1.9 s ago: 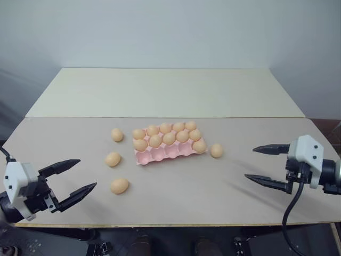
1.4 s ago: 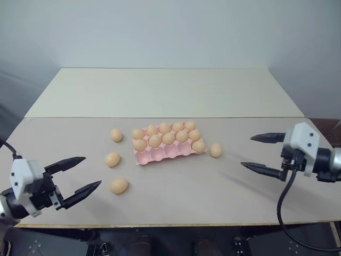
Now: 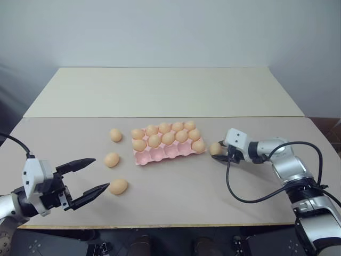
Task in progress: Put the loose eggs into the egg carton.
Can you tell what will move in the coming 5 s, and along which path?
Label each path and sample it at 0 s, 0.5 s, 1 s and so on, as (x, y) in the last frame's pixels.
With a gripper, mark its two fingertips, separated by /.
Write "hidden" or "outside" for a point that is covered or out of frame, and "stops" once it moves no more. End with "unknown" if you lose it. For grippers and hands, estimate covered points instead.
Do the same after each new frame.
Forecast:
brown egg: (215, 150) (212, 134) (194, 143) (185, 148) (185, 148) (186, 148) (186, 148) (186, 148) stops
brown egg: (118, 186) (117, 187) (117, 187) (118, 187) (119, 187) (120, 186) (119, 186) (120, 186) (130, 178) (154, 158) (174, 143)
left gripper: (96, 159)/(110, 183) (95, 158)/(109, 182) (94, 159)/(109, 183) (92, 162)/(107, 186) (87, 170)/(102, 192) (95, 175)/(109, 198) (115, 173)/(127, 194) (126, 175)/(133, 189) (139, 169)/(145, 179) (162, 150)/(168, 160) (181, 134)/(188, 147)
right gripper: (218, 142)/(212, 156) (213, 126)/(207, 142) (196, 128)/(190, 147) (197, 133)/(192, 156) (226, 151)/(224, 179) (232, 156)/(230, 184) (230, 150)/(225, 177) (230, 149)/(223, 175) (229, 147)/(221, 173) (227, 144)/(218, 171) (226, 142)/(216, 170)

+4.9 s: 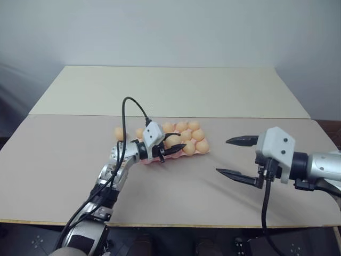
brown egg: (173, 142) (174, 145) (174, 148) stops
brown egg: hidden (116, 157) (116, 157) (116, 157) (118, 157) (118, 157) (121, 155) (150, 143) (159, 149) (160, 151) (161, 151)
left gripper: (181, 134)/(186, 145) (155, 139)/(164, 154) (121, 146)/(134, 164) (97, 150)/(113, 170) (110, 147)/(126, 163) (117, 152)/(133, 163) (127, 148)/(134, 155) (158, 135)/(164, 143) (163, 130)/(174, 146) (141, 134)/(155, 150) (113, 138)/(131, 153)
right gripper: (225, 142)/(216, 169) (224, 145)/(216, 174) (221, 149)/(216, 178) (219, 152)/(216, 183) (220, 152)/(217, 183) (224, 152)/(219, 182) (225, 152)/(219, 181) (225, 149)/(218, 177) (227, 148)/(217, 175) (225, 147)/(216, 175) (222, 146)/(215, 175)

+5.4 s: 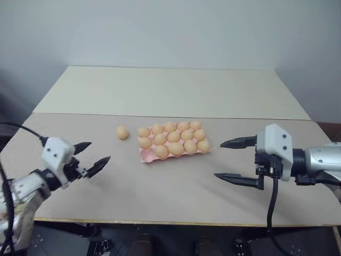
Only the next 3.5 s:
brown egg: (122, 133) (122, 132) (122, 132) (123, 134) (131, 141) (142, 148) (146, 154) (144, 155)
left gripper: (92, 142)/(111, 156) (100, 134)/(118, 143) (108, 132)/(124, 136) (118, 130)/(131, 133) (133, 134)/(143, 145) (146, 135)/(153, 152) (138, 132)/(146, 152) (117, 130)/(127, 150)
right gripper: (220, 146)/(214, 174) (221, 147)/(215, 176) (223, 148)/(216, 176) (225, 149)/(218, 177) (224, 150)/(216, 177) (225, 152)/(214, 179) stops

